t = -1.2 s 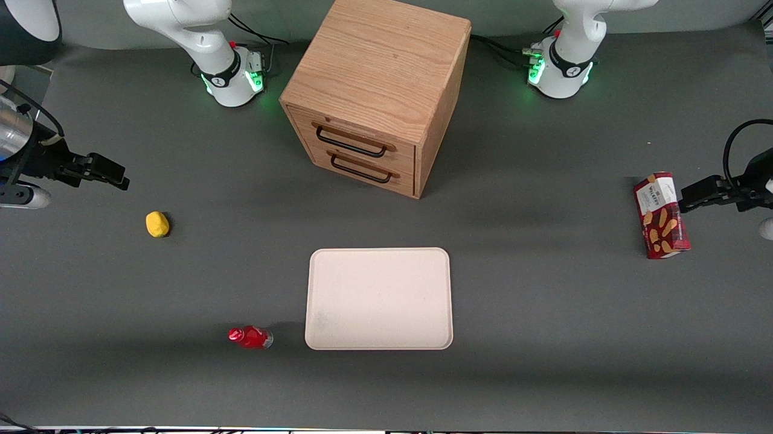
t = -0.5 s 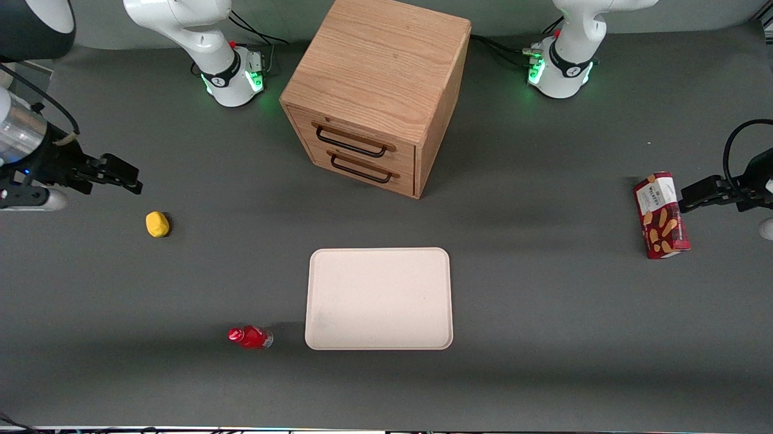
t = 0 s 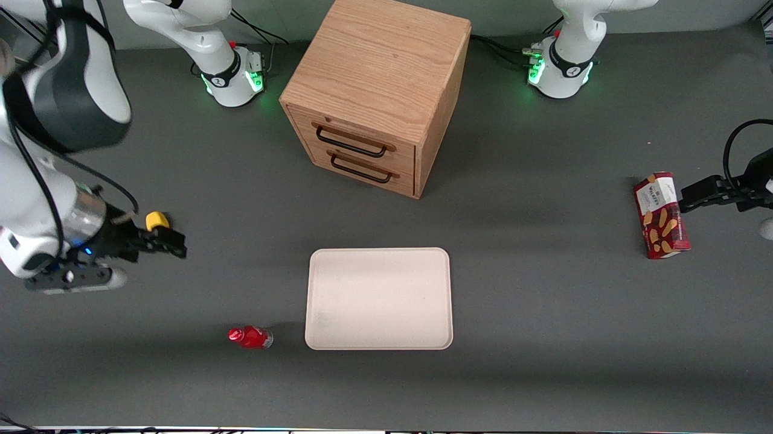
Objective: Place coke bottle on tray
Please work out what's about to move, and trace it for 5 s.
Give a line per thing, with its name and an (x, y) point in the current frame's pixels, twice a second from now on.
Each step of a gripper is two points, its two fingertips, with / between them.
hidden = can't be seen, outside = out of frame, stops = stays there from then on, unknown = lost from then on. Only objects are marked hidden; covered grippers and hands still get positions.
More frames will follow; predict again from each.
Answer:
red coke bottle: (250, 338) (250, 338) (250, 338) (250, 338) (250, 338) (251, 336) (245, 329) (218, 308) (214, 282) (268, 274) (304, 309)
gripper: (141, 259)/(185, 256) (188, 314)/(229, 309) (213, 330)/(250, 324) (217, 340)/(249, 334) (224, 341)/(254, 336) (234, 341)/(247, 339) (230, 335)/(243, 331) (196, 318)/(211, 313) (177, 280)/(194, 274) (249, 263)/(266, 258) (284, 312)/(300, 307)

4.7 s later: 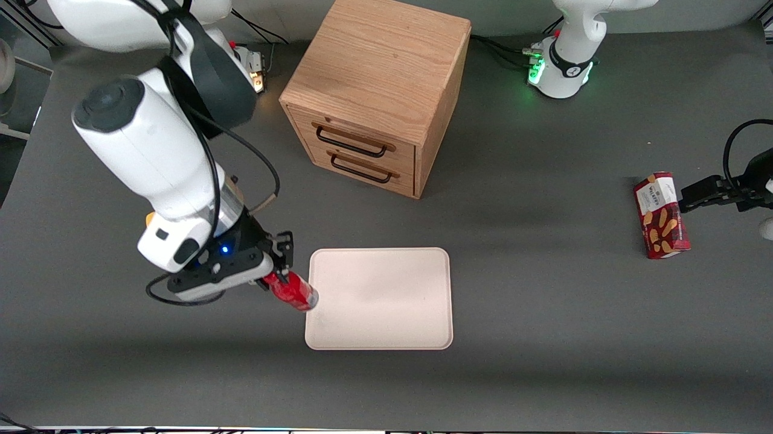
red coke bottle: (291, 289) (314, 325) (325, 327) (322, 322) stops
gripper: (269, 284)/(285, 279) (295, 326)/(310, 321) (308, 327)/(322, 322) (307, 323)/(321, 319) (307, 322)/(320, 317) (301, 324)/(326, 315) (295, 325)/(331, 311) (256, 316)/(295, 306) (149, 267)/(191, 265) (75, 183)/(117, 188) (62, 168)/(104, 174)

